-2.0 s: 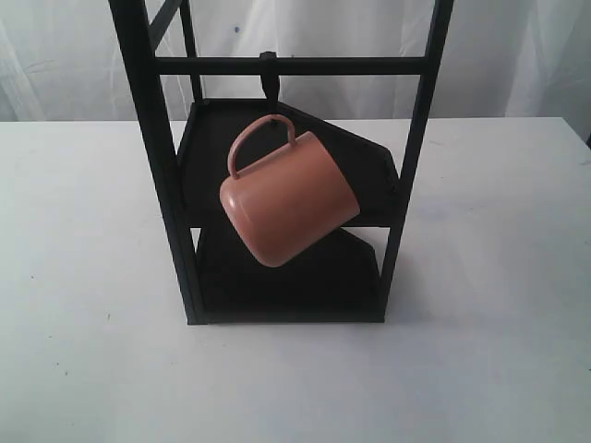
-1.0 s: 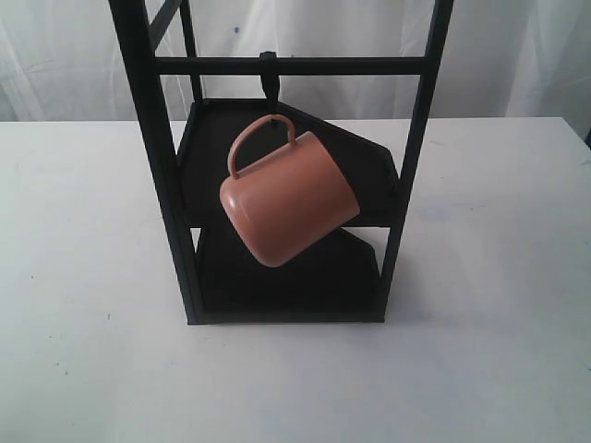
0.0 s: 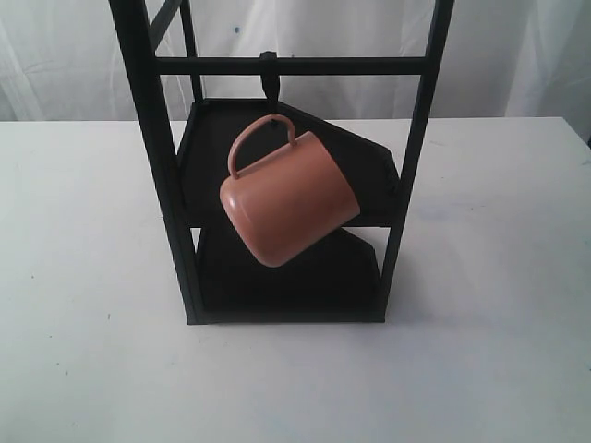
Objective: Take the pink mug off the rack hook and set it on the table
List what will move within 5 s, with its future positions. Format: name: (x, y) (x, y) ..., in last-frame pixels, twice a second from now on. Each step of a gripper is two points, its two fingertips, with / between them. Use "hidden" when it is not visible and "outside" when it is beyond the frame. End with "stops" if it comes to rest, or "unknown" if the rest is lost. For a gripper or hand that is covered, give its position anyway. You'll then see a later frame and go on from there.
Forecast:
pink mug: (288, 195) (288, 195) (288, 195) (288, 195) (291, 192) (280, 195) (279, 195) (267, 198) (269, 196) (272, 181) (274, 167)
robot's right gripper: outside (443, 300)/(443, 300) (375, 255)/(382, 244) (331, 246)/(358, 202) (329, 225)/(358, 180) (329, 210)/(360, 169) (302, 247)/(327, 201) (290, 247)/(312, 207) (286, 240)/(301, 215) (287, 235)/(289, 232) (293, 211)/(295, 207)

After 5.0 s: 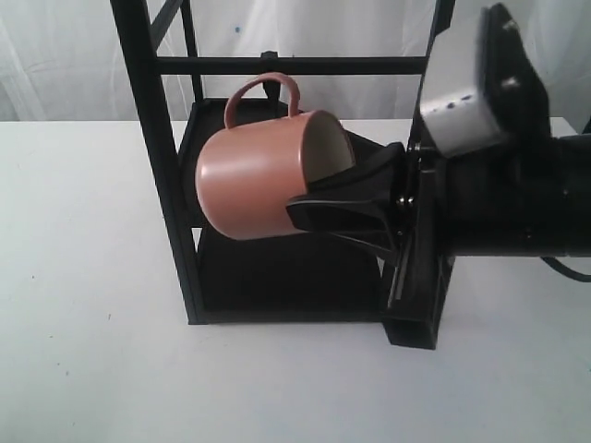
pink mug: (274, 167) (275, 234) (276, 300) (282, 356) (306, 368) (330, 380) (309, 364) (295, 350) (306, 350) (306, 359) (305, 359)
robot's right gripper: (293, 211)/(295, 207) (266, 279)/(267, 272) (264, 307)/(265, 300) (321, 401)/(321, 395) (335, 407)/(336, 402) (340, 414)/(342, 409) (277, 391)/(280, 387) (264, 366)/(267, 363) (274, 356)/(277, 353) (273, 376)/(283, 366) (276, 380)/(293, 363)

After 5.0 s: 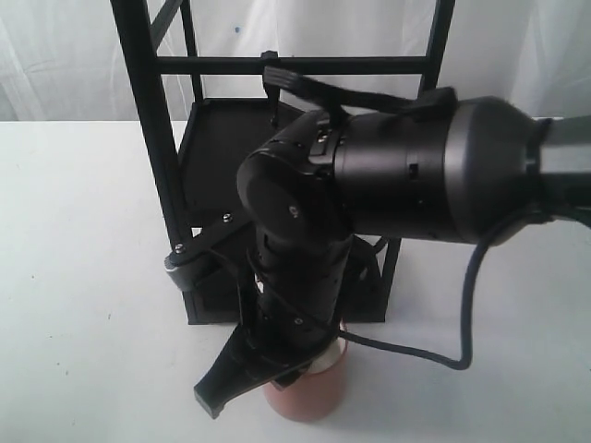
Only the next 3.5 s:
robot's right gripper: (276, 380)/(293, 363) (368, 311)/(374, 304) outside outside outside outside outside outside

